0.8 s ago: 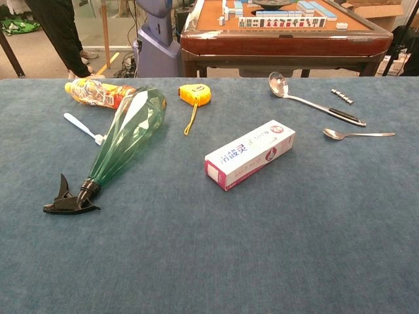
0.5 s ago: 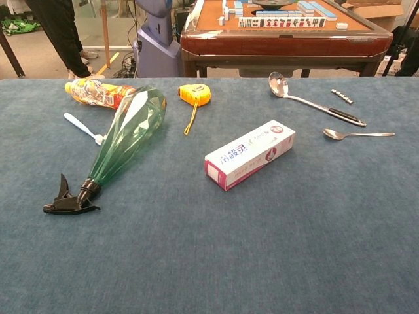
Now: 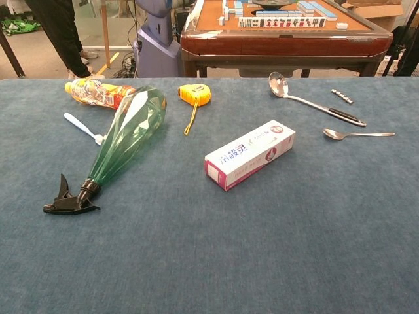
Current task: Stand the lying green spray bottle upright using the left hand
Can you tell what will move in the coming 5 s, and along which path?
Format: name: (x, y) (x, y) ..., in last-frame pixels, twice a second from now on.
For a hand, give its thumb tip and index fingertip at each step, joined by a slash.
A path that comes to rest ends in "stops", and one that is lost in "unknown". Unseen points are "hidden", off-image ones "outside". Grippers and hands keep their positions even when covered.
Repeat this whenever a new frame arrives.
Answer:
green spray bottle: (120, 144) (120, 144) (120, 144) (120, 144) (120, 144) (120, 144) (116, 156) (116, 164) (117, 164) (117, 164) (90, 167)
light blue toothbrush: (85, 129) (85, 129) (85, 129) (85, 129) (85, 129) (85, 129) (85, 129) (85, 130) (85, 130) (85, 130) (69, 133)
left robot hand: outside outside (27, 76)/(69, 56) (87, 82)/(120, 68) (139, 89)/(164, 80) (152, 95)/(168, 90) (139, 98)/(148, 97) (105, 96)/(110, 97) (123, 83)/(130, 89) (141, 107)/(149, 109) (101, 116)/(107, 119)

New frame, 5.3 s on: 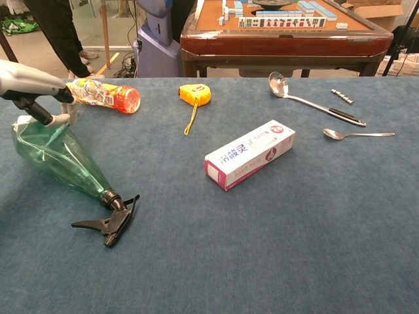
green spray bottle: (71, 169) (73, 167) (73, 167) (73, 167) (73, 165) (77, 152) (101, 113) (120, 74) (127, 86) (125, 89) (119, 89)
left robot hand: (68, 118)/(73, 123) (65, 120)/(88, 116) (69, 161)/(112, 138) (74, 181)/(118, 160) (69, 186)/(106, 171) (77, 169)/(106, 149) (103, 117)/(118, 86) (115, 51)/(112, 24) (123, 69)/(118, 41) (119, 82)/(115, 45) (95, 86)/(96, 42)

